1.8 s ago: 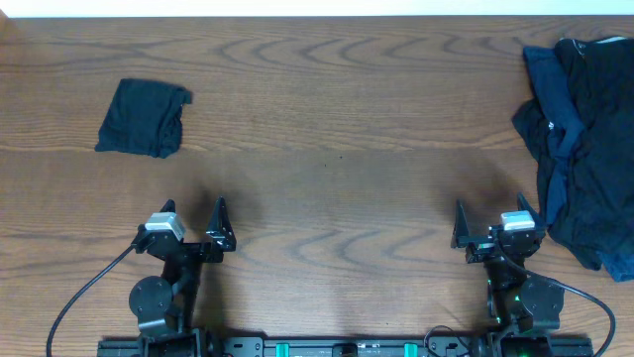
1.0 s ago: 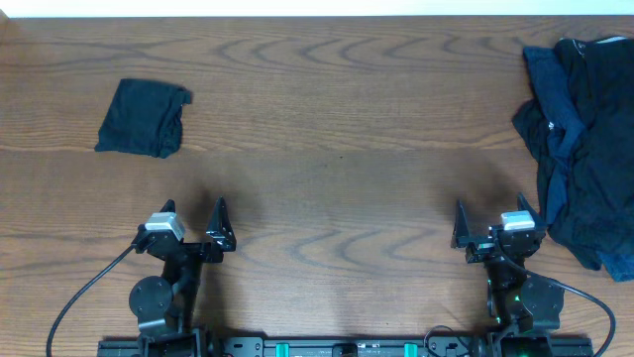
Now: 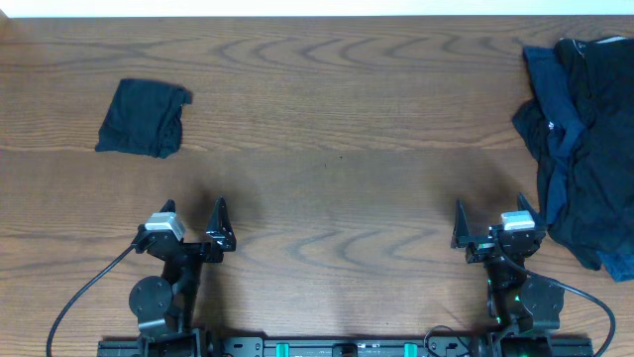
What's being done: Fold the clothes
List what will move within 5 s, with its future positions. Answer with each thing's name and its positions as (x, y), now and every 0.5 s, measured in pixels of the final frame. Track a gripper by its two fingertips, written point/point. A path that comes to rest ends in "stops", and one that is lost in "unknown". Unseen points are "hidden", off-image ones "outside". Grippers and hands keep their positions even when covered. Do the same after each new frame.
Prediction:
robot's left gripper: (175, 202)/(221, 198) (175, 202)/(221, 198) (175, 202)/(221, 198) (174, 202)/(220, 198) (174, 202)/(220, 198) (188, 200)/(234, 200) stops
robot's right gripper: (460, 200)/(516, 194) (465, 195)/(522, 191) (486, 174)/(550, 170) (490, 78)/(554, 77) (504, 74)/(558, 74) (516, 90)/(575, 85) (525, 93)/(585, 87) (547, 97)/(600, 93) (592, 57)/outside (557, 52)/(596, 53) (557, 55)/(596, 56)

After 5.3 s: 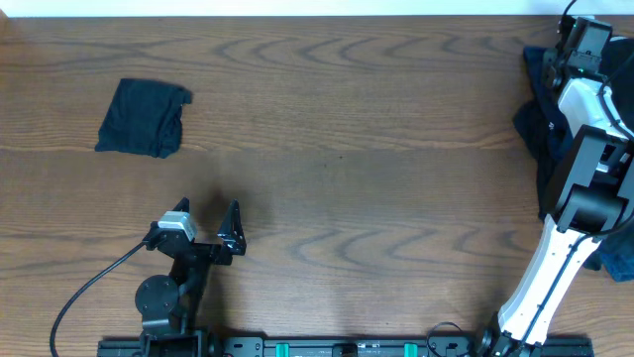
dark shorts with light waistband: (601, 145) (592, 135) (584, 125) (555, 119) (449, 131) (417, 139) (403, 154) (397, 156) stops
robot's right gripper: (564, 60)/(590, 61) (581, 64)/(584, 64) (590, 46)/(590, 46) (493, 23)/(493, 23) (331, 83)/(331, 83) (308, 96)/(308, 96) (275, 163)/(296, 148) (355, 101)/(382, 93) (476, 103)/(492, 103) (514, 152)/(520, 153) (551, 151)/(551, 151)

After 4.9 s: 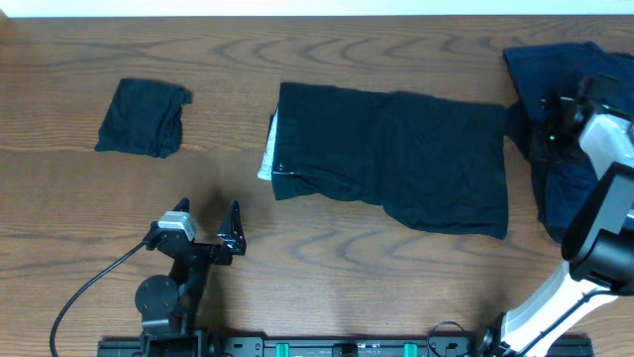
blue garment: (582, 147) (591, 142) (595, 139) stops
robot's left gripper: (189, 200)/(235, 200) (189, 200)/(235, 200) (188, 200)/(234, 200) (196, 195)/(241, 198) (190, 92)/(239, 88) (227, 65)/(263, 60) (271, 79)/(301, 79) (268, 88)/(295, 88) (282, 88)/(285, 88) (283, 72)/(284, 72) (283, 74)/(284, 74)
robot's right gripper: (542, 152)/(542, 152) (564, 145)/(570, 147) (521, 115)/(540, 119) (508, 106)/(528, 109) (503, 105)/(523, 108) (503, 104)/(523, 107) (503, 104)/(523, 107) (503, 104)/(523, 107) (504, 104)/(523, 106) (504, 104)/(526, 107) (497, 109)/(519, 110)

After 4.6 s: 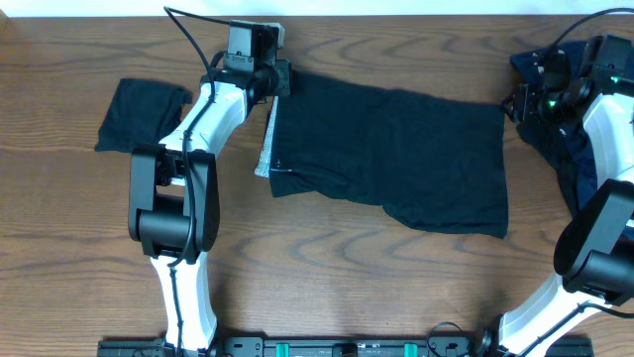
dark shorts with light waistband: (391, 152) (391, 152) (391, 152) (392, 151) (395, 136) (396, 107) (353, 151) (352, 187) (372, 177) (371, 161) (342, 162)
robot's left gripper: (283, 73)/(284, 73) (283, 74)/(284, 74) (283, 74)/(284, 74) (282, 75)/(283, 75) (269, 57)/(270, 57) (228, 44)/(229, 44) (158, 107)/(159, 108) (178, 131)/(180, 132) (191, 119)/(193, 120) (244, 45)/(245, 44) (267, 43)/(268, 43)
robot's right gripper: (505, 104)/(527, 106) (494, 111)/(515, 112) (481, 107)/(498, 107) (489, 105)/(489, 105) (509, 82)/(509, 82) (546, 59)/(546, 59) (572, 100)/(572, 100) (591, 119)/(591, 119) (591, 130)/(591, 130) (546, 77)/(546, 77) (482, 75)/(482, 75)

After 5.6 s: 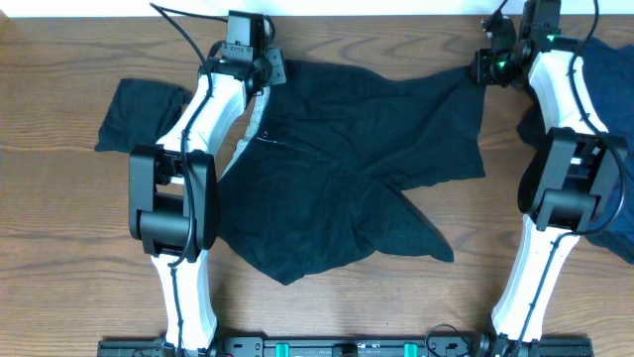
robot's left gripper: (266, 64)/(274, 63) (214, 75)/(260, 65) (176, 158)/(217, 145) (173, 206)/(211, 189) (197, 201)/(230, 185) (205, 185)/(235, 168) (196, 162)/(228, 146) (196, 161)/(228, 146) (196, 161)/(228, 146) (196, 160)/(228, 145) (242, 152)/(243, 151)
robot's right gripper: (469, 69)/(474, 69) (461, 76)/(497, 78) (467, 111)/(500, 116) (462, 124)/(494, 129) (456, 135)/(486, 142) (415, 187)/(439, 192) (424, 226)/(449, 226) (430, 246)/(430, 246) (447, 209)/(447, 209) (455, 181)/(455, 181) (442, 165)/(442, 165)

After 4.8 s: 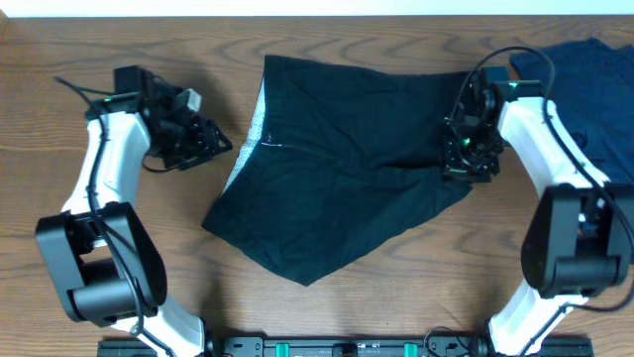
dark shorts with light waistband: (338, 161) (343, 155) (344, 148) (345, 147) (345, 147) (346, 146) (343, 144) stops
robot's left gripper: (216, 155)/(231, 148) (255, 145)/(256, 144) (269, 151)/(270, 151) (253, 142)/(271, 140) (262, 147)/(278, 144) (272, 146)/(273, 146) (256, 146)/(256, 146) (253, 147)/(254, 146) (246, 149)/(249, 148) (219, 127)/(249, 119) (232, 136)/(263, 129)
robot's right gripper: (445, 177)/(445, 177) (440, 154)/(440, 154) (439, 129)/(439, 129) (442, 129)/(442, 129) (443, 129)/(443, 129) (444, 130)/(444, 130) (446, 131)/(446, 131) (447, 132)/(447, 132) (447, 132)/(447, 132) (443, 120)/(451, 121) (459, 134)/(480, 138)

